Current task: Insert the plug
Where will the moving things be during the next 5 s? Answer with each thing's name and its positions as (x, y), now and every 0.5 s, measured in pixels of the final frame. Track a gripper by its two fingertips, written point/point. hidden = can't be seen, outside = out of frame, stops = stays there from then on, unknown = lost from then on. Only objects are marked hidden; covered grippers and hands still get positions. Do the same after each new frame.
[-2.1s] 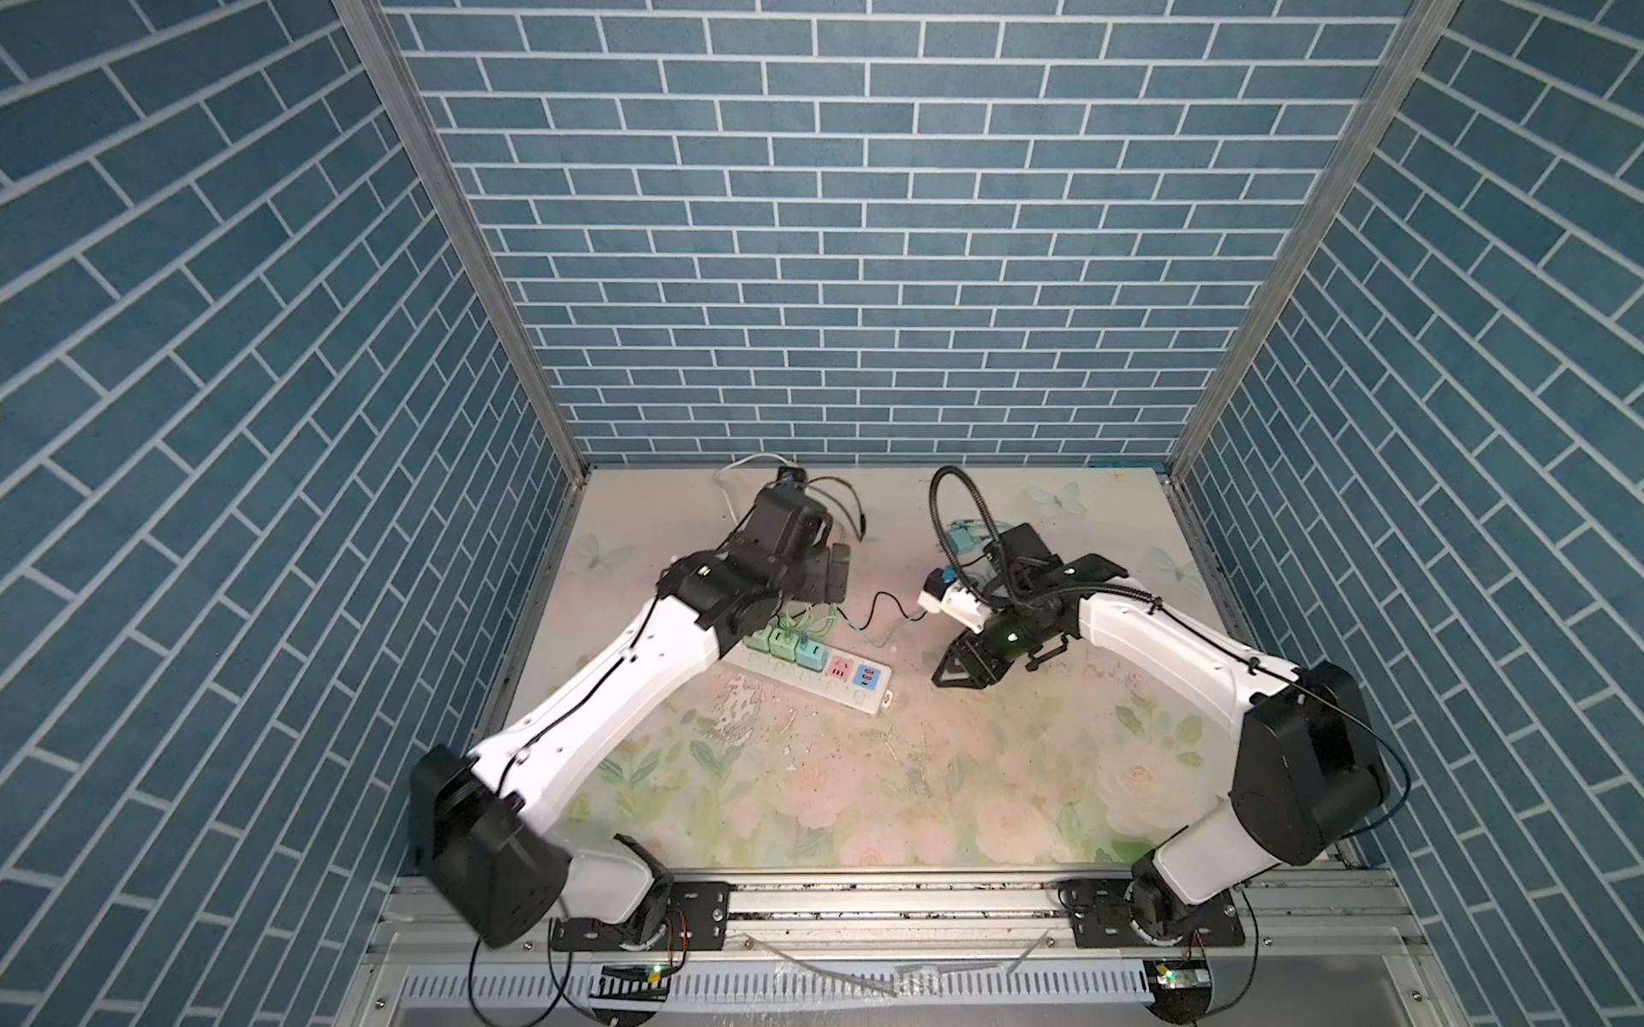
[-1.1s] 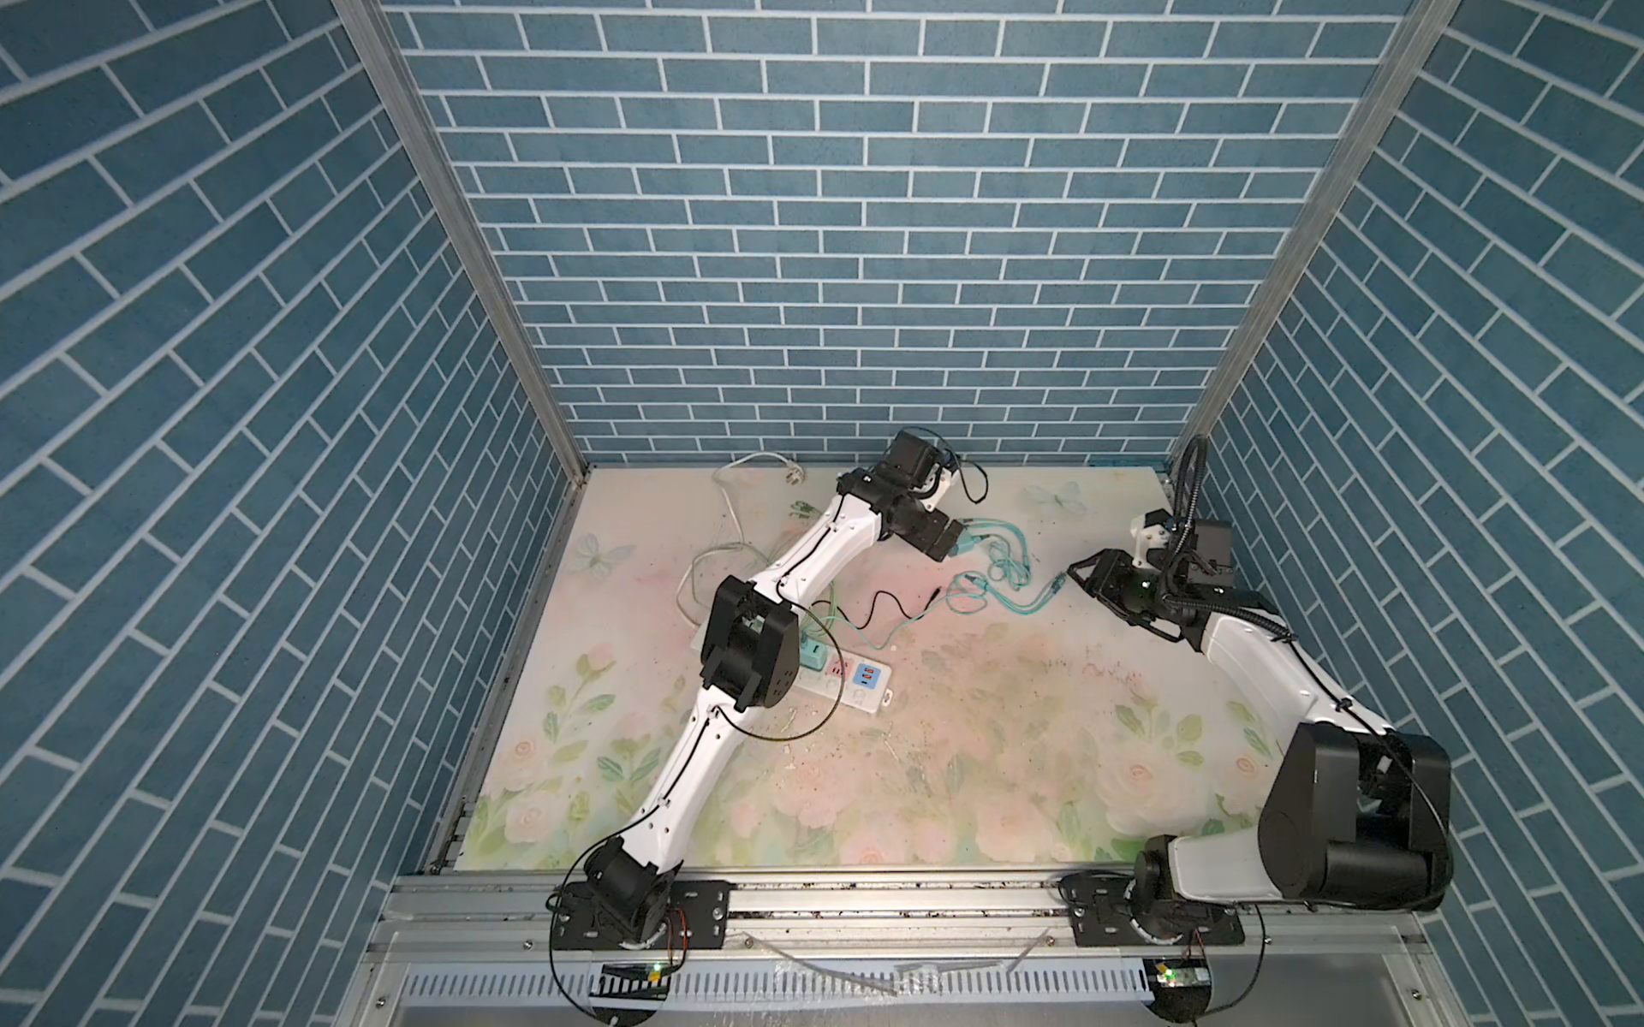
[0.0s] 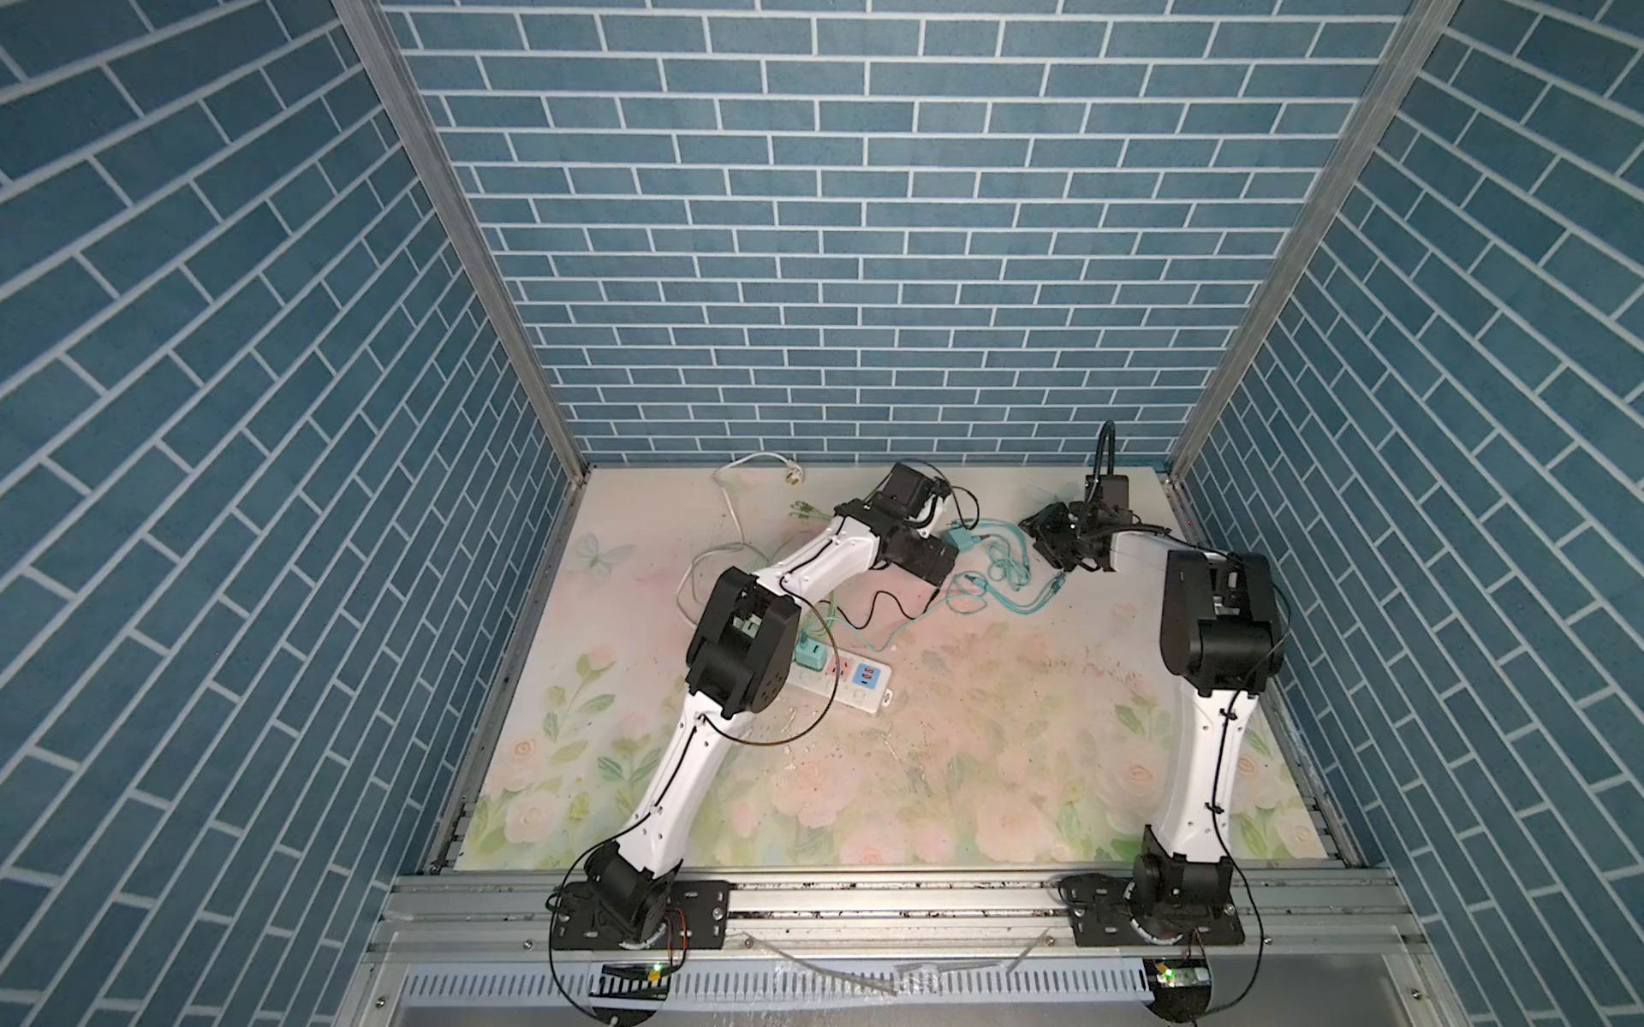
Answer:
teal charger plug: (963, 539) (948, 542) (896, 596) (907, 596) (907, 596) hidden hidden hidden hidden hidden hidden
robot's left gripper: (906, 543)/(952, 567) (872, 535)/(920, 559) (867, 545)/(910, 572) (880, 562)/(918, 587) (888, 581)/(923, 604) (886, 594)/(918, 614) (891, 596)/(916, 612) (886, 586)/(908, 601) (890, 569)/(911, 586) (882, 583)/(915, 607) (900, 590)/(920, 606)
robot's right gripper: (1019, 524)/(1032, 542) (963, 511)/(973, 525) (910, 552)/(920, 566) (930, 545)/(942, 560) (952, 542)/(965, 559) (978, 548)/(991, 564) (999, 562)/(1012, 578) stops

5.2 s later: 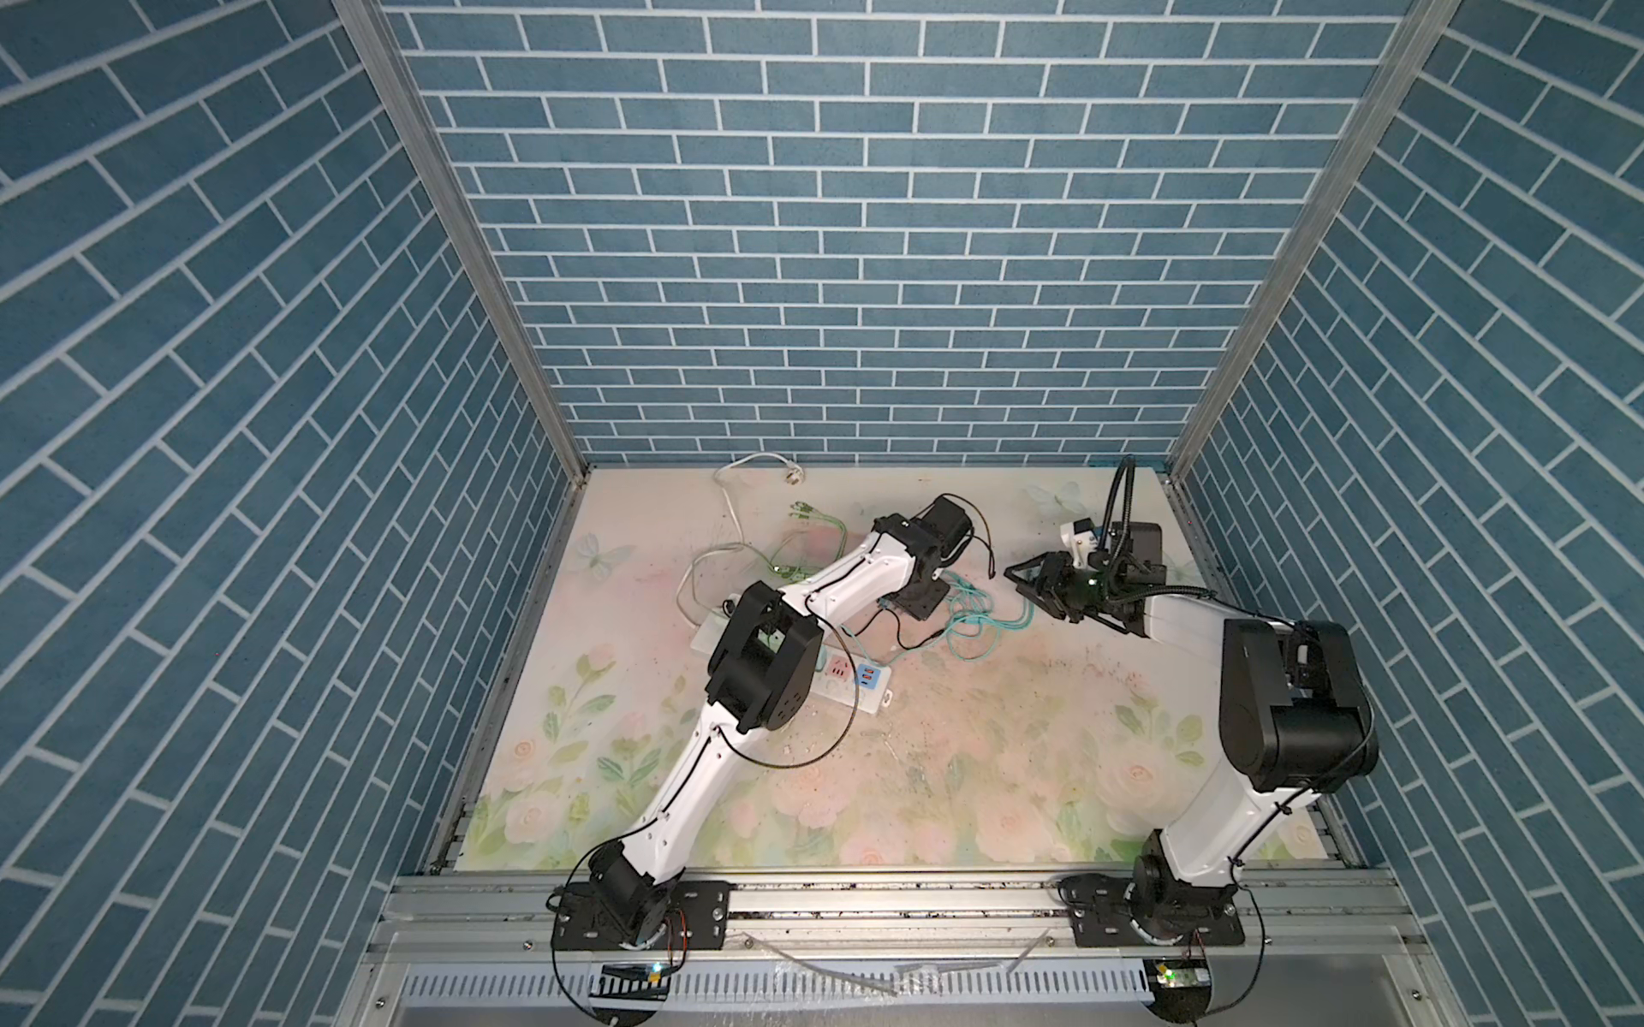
teal charger plug: hidden hidden hidden hidden (976, 401) (1017, 493) (983, 545) (949, 598) (940, 617) (952, 615) (961, 618)
robot's left gripper: (900, 589)/(920, 605) (896, 595)/(920, 614) (901, 595)/(921, 610) (897, 472)/(921, 486) (961, 405)/(985, 419) (999, 497)/(1014, 512) (945, 548)/(960, 575) (928, 613)/(944, 642) (930, 615)/(946, 643) (941, 610)/(956, 638) (954, 615)/(969, 644)
robot's right gripper: (1007, 572)/(1018, 585) (1007, 577)/(1018, 591) (1015, 574)/(1025, 588) (1050, 566)/(1061, 579) (1072, 581)/(1087, 593) (1104, 620)/(1125, 632) (1086, 603)/(1103, 620) (978, 498)/(996, 506) (950, 560)/(970, 561) (963, 581)/(986, 579) (962, 591)/(986, 590)

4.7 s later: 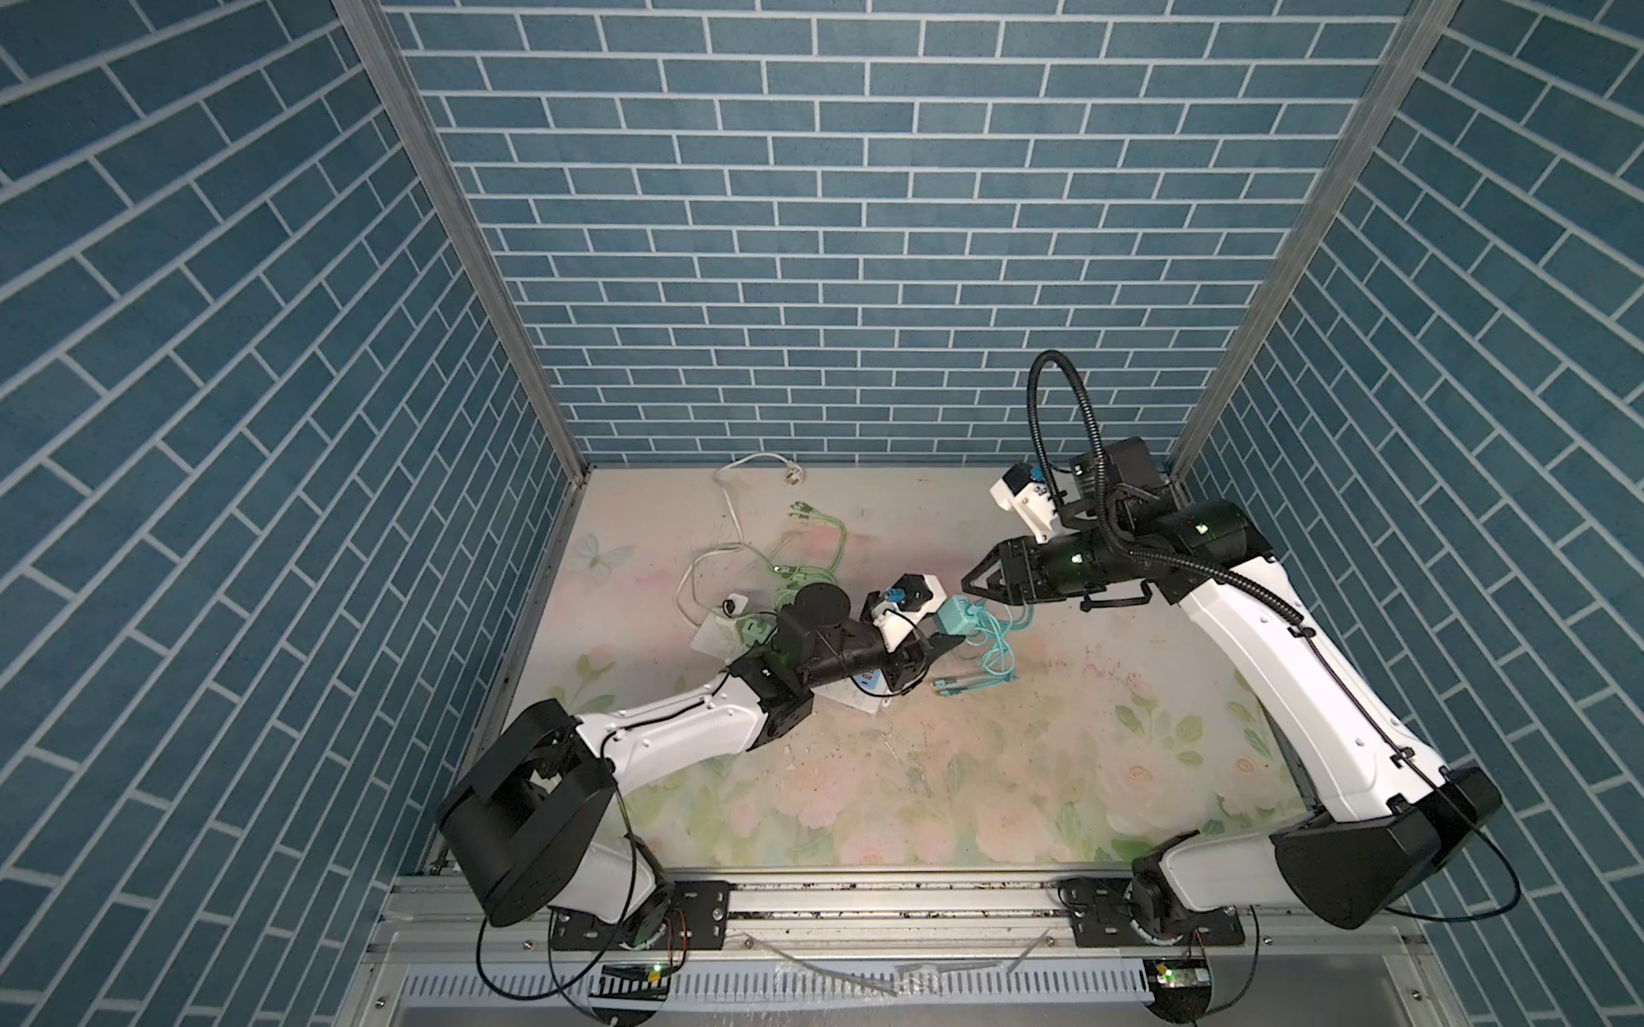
teal charger plug: (958, 614) (963, 621) (963, 624) (963, 624) (965, 622) (968, 619) (1020, 601) (999, 555) (907, 608) (871, 652) (853, 659)
robot's left gripper: (948, 609)/(963, 638) (954, 615)/(969, 644) (952, 615)/(968, 643) (952, 618)/(967, 646) (952, 614)/(968, 642) (949, 612)/(966, 641) (914, 572)/(957, 622) (807, 555)/(876, 590) (707, 604)/(786, 621) (670, 626)/(752, 635) (651, 632)/(735, 638)
robot's right gripper: (965, 585)/(987, 584) (960, 599)/(984, 599) (952, 612)/(974, 611) (954, 623)/(977, 622) (953, 625)/(970, 624) (954, 626)/(968, 625) (1013, 598)/(1031, 596) (994, 552)/(1011, 545) (903, 611)/(913, 596) (860, 674)/(866, 658) (847, 673)/(854, 657)

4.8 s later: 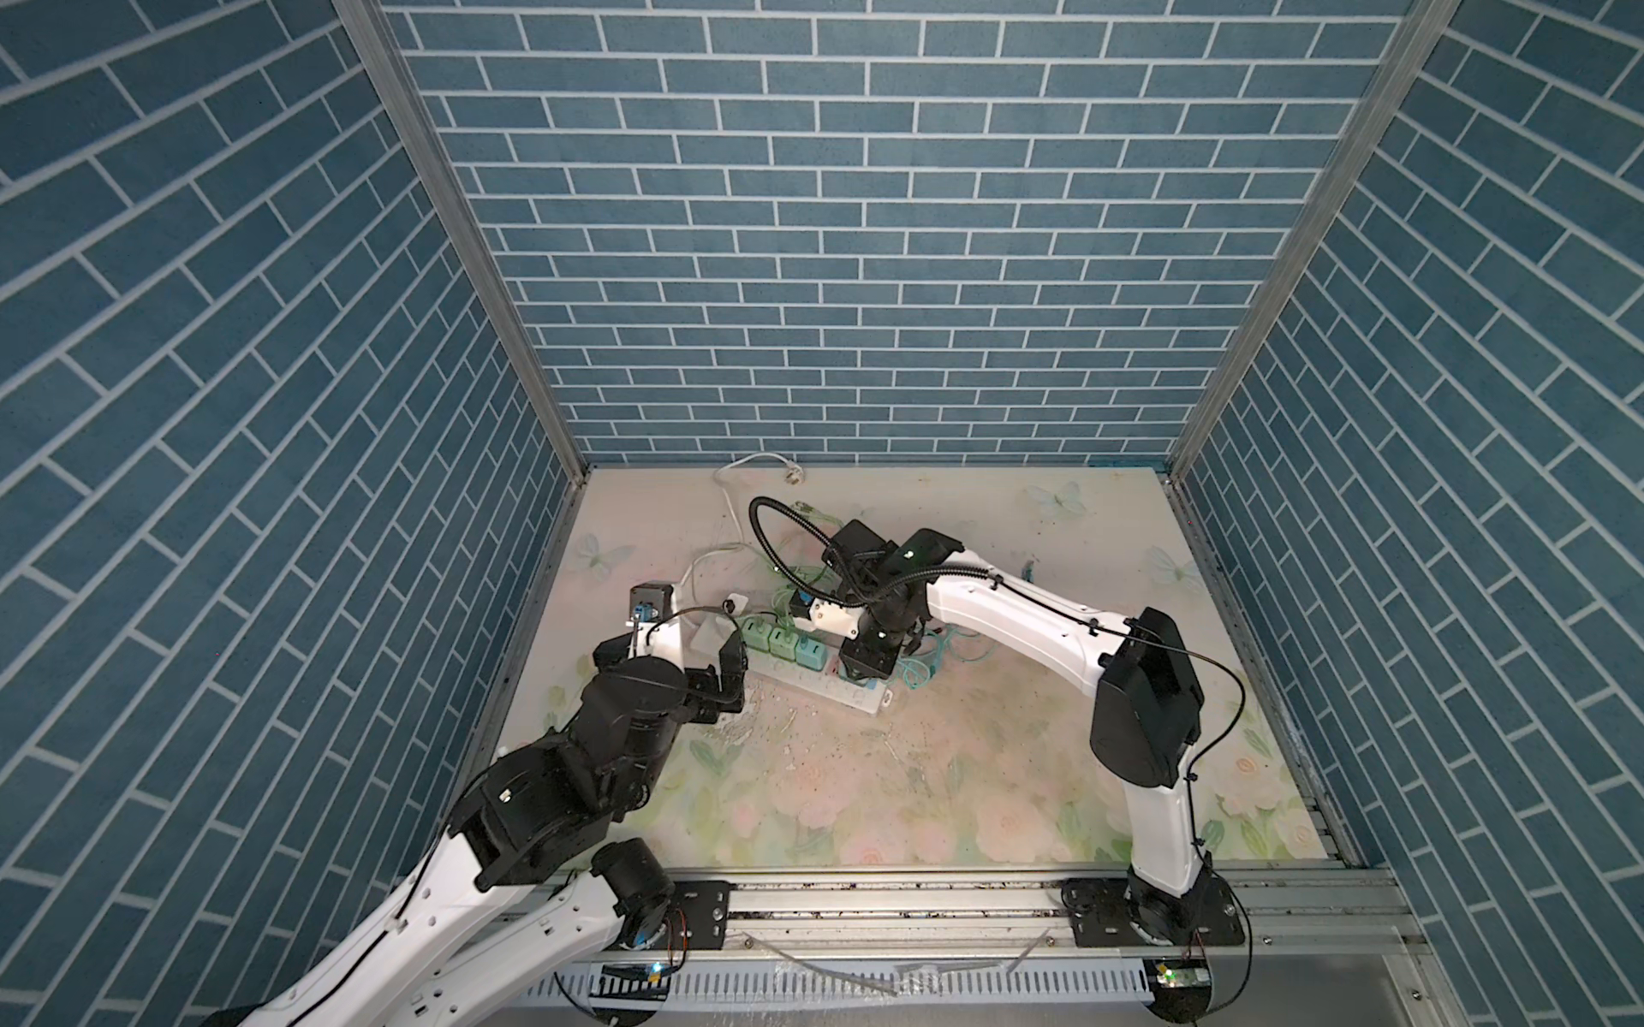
robot's left gripper: (657, 629)/(740, 635) (641, 639)/(725, 643) (624, 646)/(710, 647) (614, 651)/(700, 651) (614, 647)/(700, 646) (633, 629)/(719, 630) (629, 623)/(716, 623) (639, 618)/(724, 618) (647, 617)/(731, 617) (642, 611)/(725, 608) (610, 599)/(686, 581)
robot's right gripper: (852, 675)/(858, 659) (843, 673)/(849, 657) (838, 669)/(844, 653) (834, 667)/(840, 652) (838, 673)/(843, 657) (835, 675)/(842, 659) (817, 672)/(824, 656) (814, 670)/(820, 655) (818, 689)/(828, 665) (837, 673)/(848, 646) (996, 580)/(1022, 572)

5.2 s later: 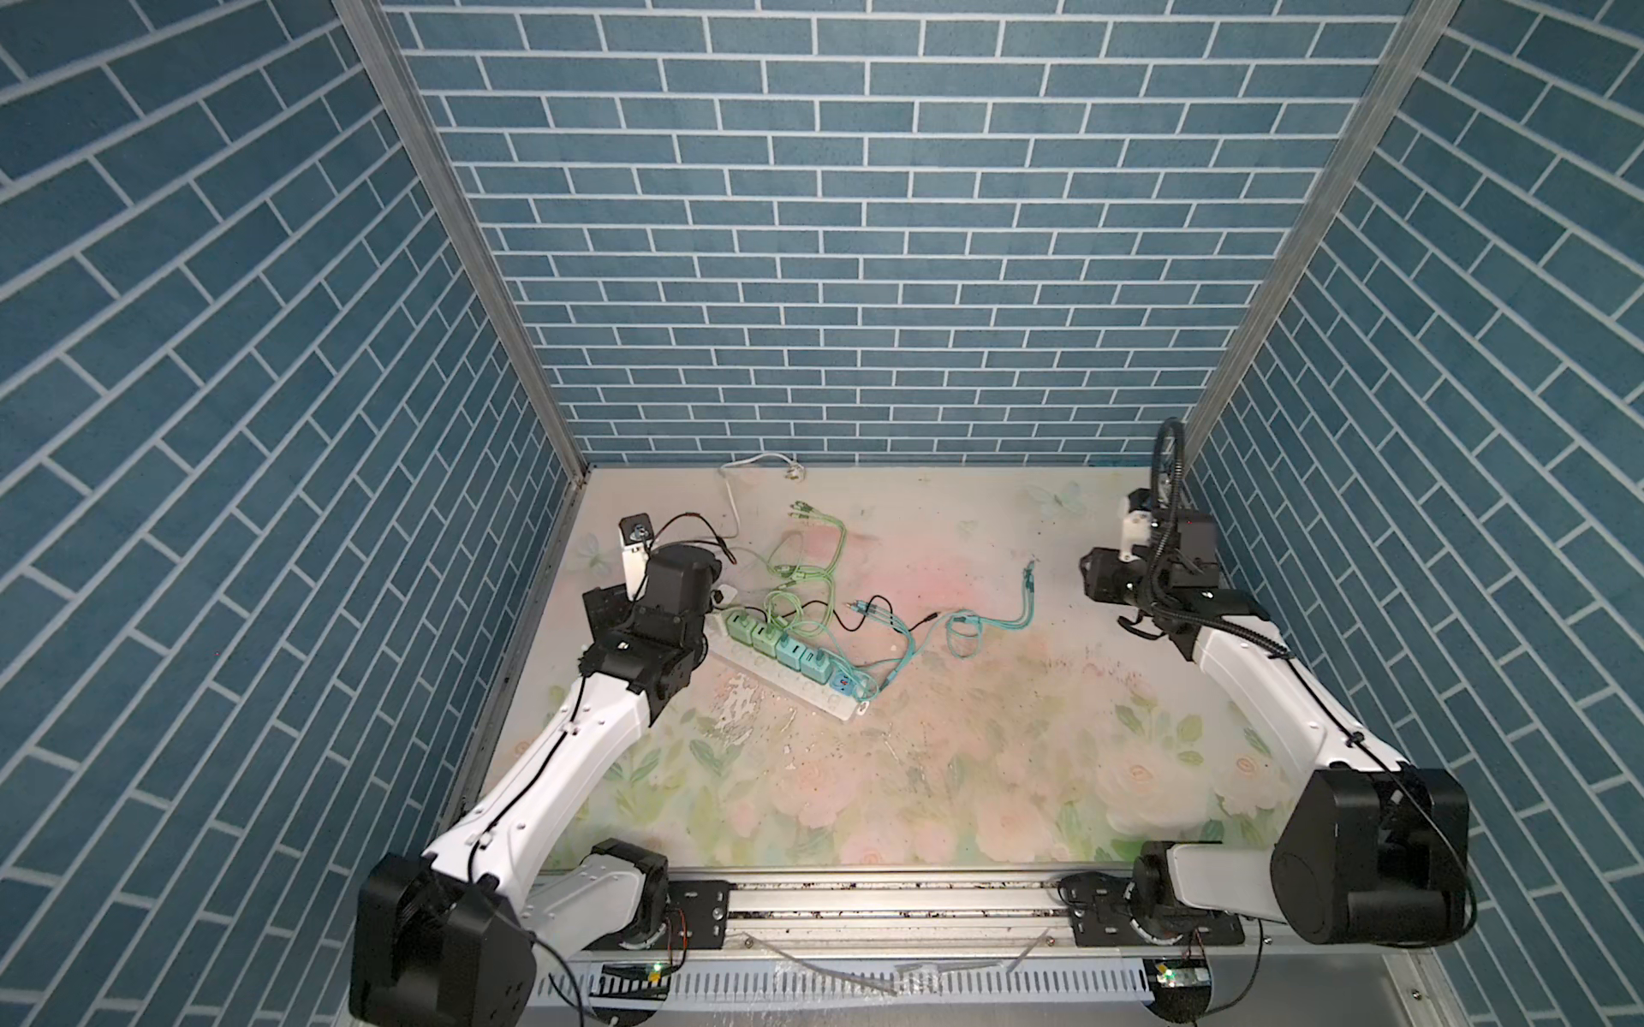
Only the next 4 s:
robot's left gripper: (600, 592)/(673, 571) (569, 601)/(637, 575) (580, 614)/(648, 593) (591, 622)/(657, 603) (593, 618)/(659, 598) (596, 618)/(661, 599) (624, 610)/(690, 602) stops
robot's right gripper: (1080, 563)/(1109, 566) (1165, 557)/(1196, 573) (1151, 462)/(1191, 483) (1056, 480)/(1105, 487) (1059, 583)/(1113, 582) (1104, 610)/(1168, 621) (1098, 616)/(1162, 626) stops

